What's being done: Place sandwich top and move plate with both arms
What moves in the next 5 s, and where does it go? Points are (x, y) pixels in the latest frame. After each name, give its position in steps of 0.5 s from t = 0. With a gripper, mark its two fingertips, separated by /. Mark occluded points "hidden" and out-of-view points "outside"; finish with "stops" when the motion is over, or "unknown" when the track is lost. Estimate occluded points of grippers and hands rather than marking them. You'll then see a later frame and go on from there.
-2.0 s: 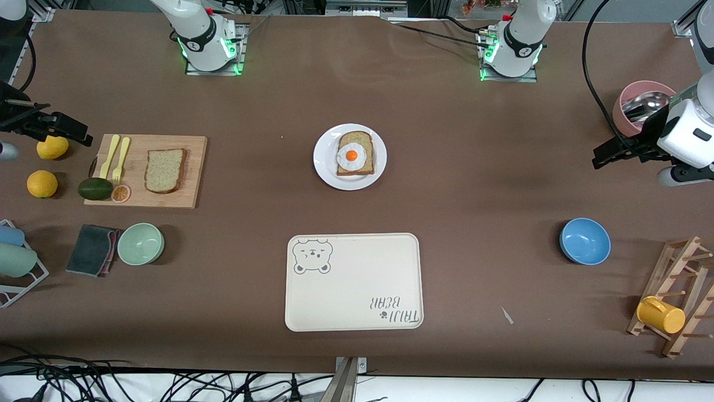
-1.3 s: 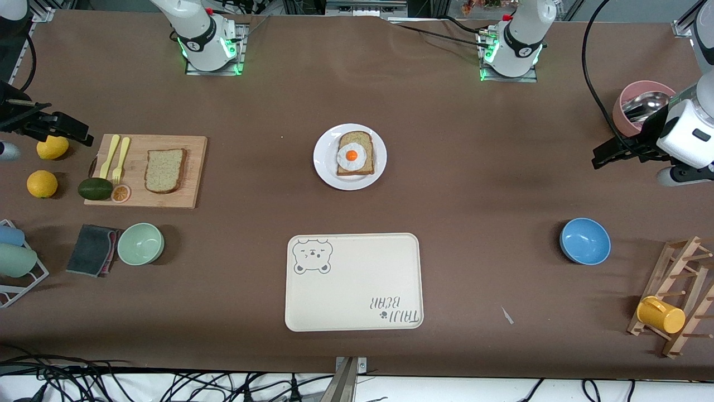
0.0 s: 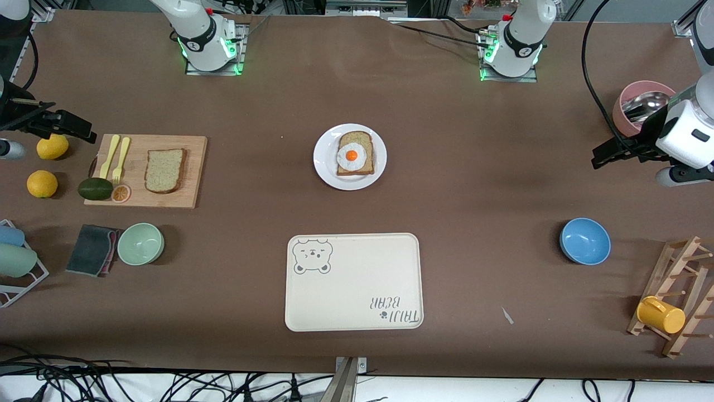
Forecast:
robot's right gripper: (51, 135)/(93, 139) (52, 135)/(93, 139) (52, 135)/(93, 139) (55, 137)/(97, 140) (60, 139)/(101, 143) (92, 154)/(132, 159) (127, 165)/(163, 171) (150, 165)/(179, 172) (157, 177)/(181, 183) (164, 181)/(180, 185) (169, 184)/(175, 185)

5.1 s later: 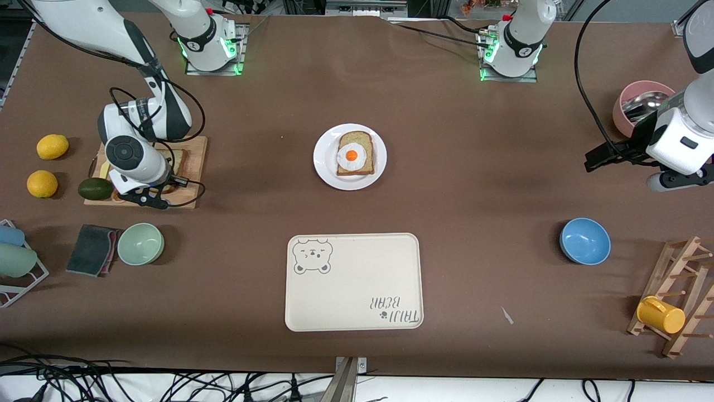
plain bread slice: (165, 170) (162, 169) (178, 164) (238, 154) (299, 151) (347, 150) (353, 151) stops
robot's left gripper: (588, 167)/(629, 160) (588, 167)/(629, 160) (584, 167)/(626, 160) (586, 168)/(627, 160) (587, 168)/(628, 160) (587, 168)/(628, 160) (587, 168)/(628, 160) (587, 168)/(628, 160) (587, 168)/(628, 160) (580, 171)/(620, 163) (552, 174)/(591, 169)
robot's right gripper: (169, 184)/(175, 185) (163, 184)/(167, 185) (171, 181)/(175, 182) (246, 170)/(250, 171) (315, 171)/(318, 172) (350, 165)/(353, 167) (354, 164)/(361, 167) (344, 164)/(371, 174) (303, 173)/(335, 182) (211, 181)/(248, 181) (106, 166)/(147, 162)

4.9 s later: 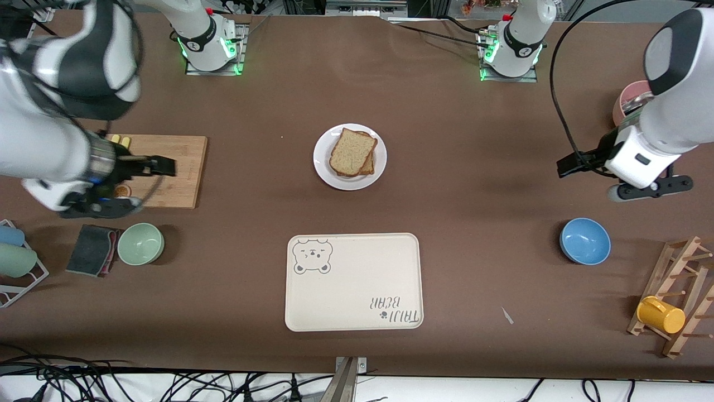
robot's left gripper: (560, 173)/(600, 167) (541, 172)/(579, 168) (514, 168)/(548, 165) (495, 167)/(524, 162) (482, 162)/(506, 161) (452, 156)/(474, 158) (429, 154)/(444, 160) (407, 152)/(420, 161) (393, 148)/(404, 158) (381, 148)/(392, 156) (376, 153)/(387, 160)
robot's right gripper: (133, 175)/(174, 172) (66, 154)/(110, 149) (29, 153)/(73, 148) (23, 147)/(69, 141) (31, 132)/(77, 129) (32, 126)/(78, 124) (30, 130)/(76, 129) (30, 133)/(76, 131) (33, 137)/(78, 135) stops

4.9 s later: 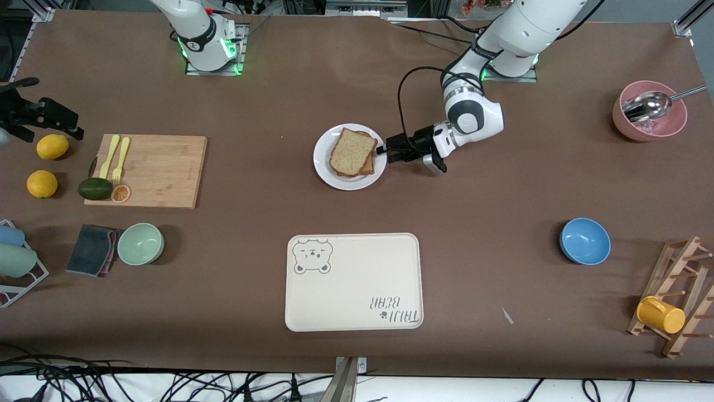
plain bread slice: (353, 152) (353, 152) (353, 152) (352, 152) (352, 153) (352, 158) (354, 173) (356, 187) (360, 228) (365, 261) (371, 280)
white round plate: (350, 156) (350, 156) (350, 156) (350, 156) (350, 157) (350, 163) (351, 177) (353, 192) (358, 232) (363, 263) (369, 281)
toast with fried egg: (355, 153) (355, 153) (355, 153) (355, 153) (355, 153) (356, 158) (358, 173) (360, 187) (366, 226) (370, 256) (376, 273)
robot's left gripper: (377, 152)/(388, 160) (376, 155)/(385, 160) (377, 156)/(383, 160) (377, 157)/(381, 160) (375, 156)/(377, 157) (376, 156)/(376, 157) (378, 166)/(379, 166) (381, 188)/(381, 188) (388, 225)/(388, 225) (388, 253)/(389, 253) (395, 270)/(396, 270)

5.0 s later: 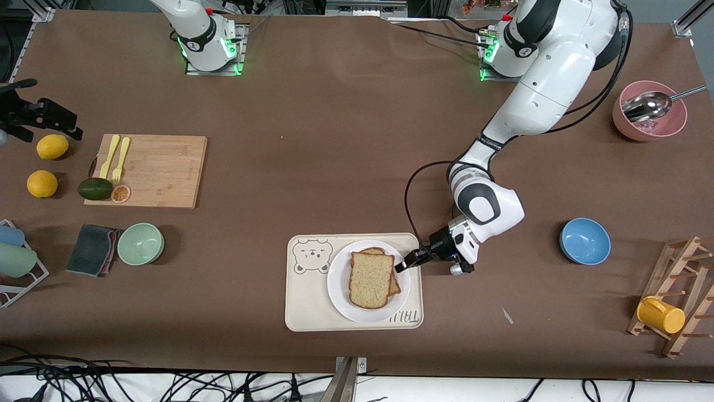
robot's left gripper: (395, 270)/(396, 270) (393, 272)/(396, 272) (395, 273)/(400, 273) (399, 268)/(406, 269) (406, 248)/(417, 251) (439, 219)/(459, 228) (483, 206)/(506, 217) (520, 203)/(550, 210) (549, 179)/(588, 178) (565, 164)/(609, 160) (581, 169)/(624, 163)

